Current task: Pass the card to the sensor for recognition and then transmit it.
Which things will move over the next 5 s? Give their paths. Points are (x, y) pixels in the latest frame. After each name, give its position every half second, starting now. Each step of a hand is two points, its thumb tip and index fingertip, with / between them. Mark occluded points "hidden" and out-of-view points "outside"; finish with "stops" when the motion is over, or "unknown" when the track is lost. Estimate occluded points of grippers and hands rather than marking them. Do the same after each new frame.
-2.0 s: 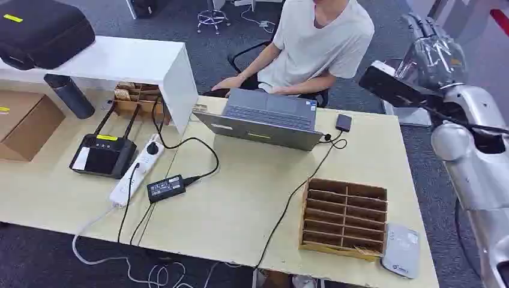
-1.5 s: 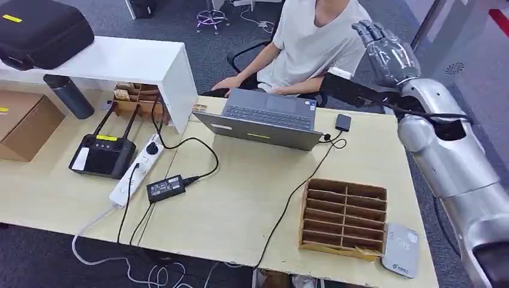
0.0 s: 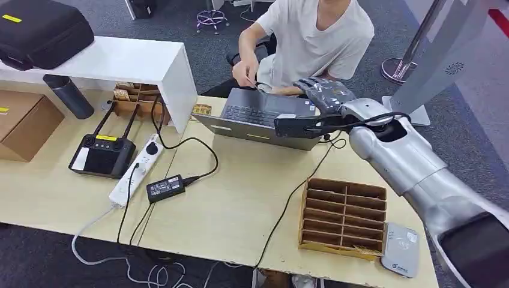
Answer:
brown patterned card: (254, 83) (305, 103) (308, 105) (308, 102) (312, 93) (321, 84) (320, 88) (325, 86) (331, 85) (336, 83) (336, 83)
robot hand: (298, 118)/(293, 84) (298, 118)/(293, 84) (298, 118)/(293, 84) (303, 113)/(299, 82) (328, 89)/(328, 72) (337, 81)/(334, 72) (326, 90)/(329, 70) (329, 87)/(330, 71) (332, 85)/(331, 71) stops
human hand on the left: (253, 80)/(251, 86) (305, 99)/(300, 105) (307, 102)/(303, 108) (306, 99)/(303, 106) (307, 91)/(302, 99) (316, 82)/(310, 89) (314, 84)/(309, 90) (317, 85)/(312, 90) (321, 86)/(315, 90) (324, 87)/(319, 91) (256, 75)/(251, 85)

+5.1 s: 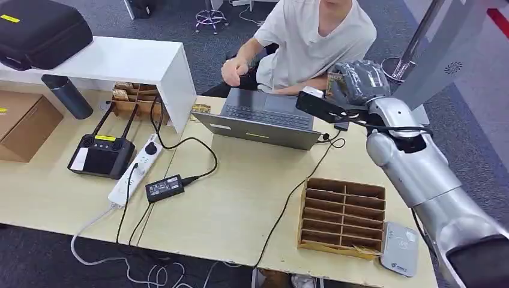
brown patterned card: (336, 83) (355, 88) (402, 102) (428, 112) (451, 123) (457, 135) (453, 153) (444, 169) (430, 193) (423, 198) (421, 206)
robot hand: (334, 82)/(332, 72) (354, 88)/(352, 76) (401, 102)/(400, 87) (427, 113)/(426, 96) (449, 124)/(447, 106) (455, 137)/(451, 119) (452, 155)/(448, 137) (441, 170)/(437, 154) (427, 192)/(422, 178) (420, 198)/(416, 184) (419, 206)/(414, 190)
human hand on the left: (243, 72)/(237, 84) (211, 106)/(202, 113) (207, 109)/(193, 116) (214, 88)/(203, 95) (220, 76)/(210, 82) (223, 93)/(208, 94) (226, 95)/(212, 95) stops

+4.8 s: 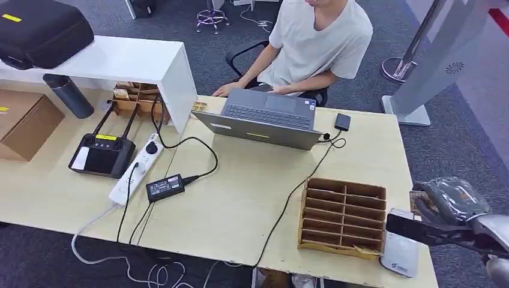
brown patterned card: (421, 201) (422, 212) (421, 220) (419, 227) (415, 234) (413, 238) (408, 239) (401, 240) (399, 241) stops
robot hand: (418, 201)/(414, 186) (420, 212)/(416, 197) (420, 220)/(415, 205) (416, 227)/(412, 212) (413, 234)/(409, 219) (411, 239)/(407, 224) (407, 239)/(402, 224) (400, 241)/(396, 226) (398, 241)/(394, 226) stops

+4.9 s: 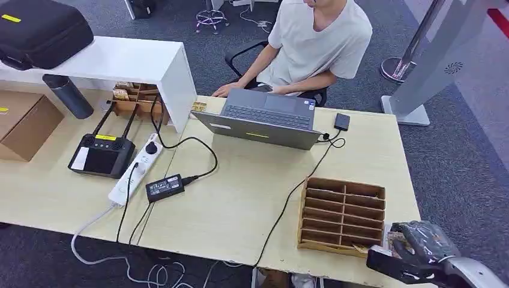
brown patterned card: (398, 242) (395, 243) (391, 213) (381, 157) (372, 100) (343, 78) (321, 81) (312, 85) (284, 91) (221, 99) hidden
robot hand: (395, 243)/(391, 228) (394, 244)/(390, 230) (388, 213)/(386, 200) (380, 157)/(377, 142) (372, 100)/(369, 84) (343, 80)/(339, 65) (322, 84)/(317, 70) (313, 87)/(308, 74) (310, 95)/(301, 74) (312, 108)/(293, 67) (323, 131)/(309, 77)
human hand on the left: (226, 95)/(212, 95) (226, 95)/(212, 95) (226, 95)/(212, 95) (226, 95)/(212, 95) (226, 95)/(212, 95) (260, 78)/(254, 84) (294, 74)/(297, 86) (309, 84)/(316, 97) (283, 88)/(285, 99) (226, 93)/(221, 99) (206, 101)/(196, 103)

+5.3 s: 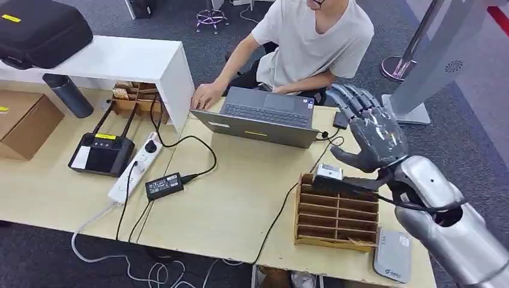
robot hand: (332, 149)/(327, 90) (348, 189)/(358, 132) (353, 221)/(370, 165) (353, 239)/(369, 185) (356, 253)/(371, 200) (358, 261)/(372, 209) (356, 263)/(372, 212) (349, 263)/(365, 212) (343, 263)/(357, 212) (335, 264)/(349, 213) (332, 266)/(346, 215)
human hand on the left: (208, 106)/(198, 108) (207, 106)/(198, 109) (206, 108)/(196, 112) (205, 111)/(192, 116) (204, 111)/(190, 115) (222, 97)/(207, 98) (226, 94)/(211, 93) stops

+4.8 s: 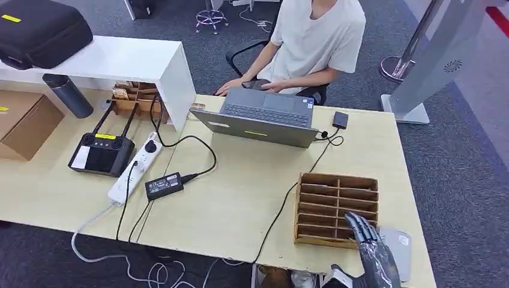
yellow patterned card: (362, 243) (362, 243) (362, 243) (362, 243) (366, 249) (372, 242) (378, 225) (395, 169) (409, 84) hidden hidden
brown slotted organizer box: (337, 211) (337, 211) (337, 211) (337, 211) (340, 219) (342, 224) stops
robot hand: (332, 266)/(346, 215) (332, 266)/(347, 214) (343, 264)/(358, 213) (349, 257)/(355, 225) (355, 250)/(354, 236) (361, 236)/(357, 229) (366, 217)/(362, 209) (382, 164)/(377, 155) (397, 78)/(397, 64) (345, 53)/(340, 41) (333, 60)/(328, 48)
human hand on the left: (228, 91)/(216, 94) (227, 92)/(214, 94) (227, 92)/(213, 94) (227, 92)/(213, 94) (227, 92)/(213, 94) (227, 92)/(213, 94) (227, 92)/(213, 94) (227, 92)/(213, 94) (227, 92)/(212, 94) (256, 76)/(251, 85) (332, 70)/(328, 84)

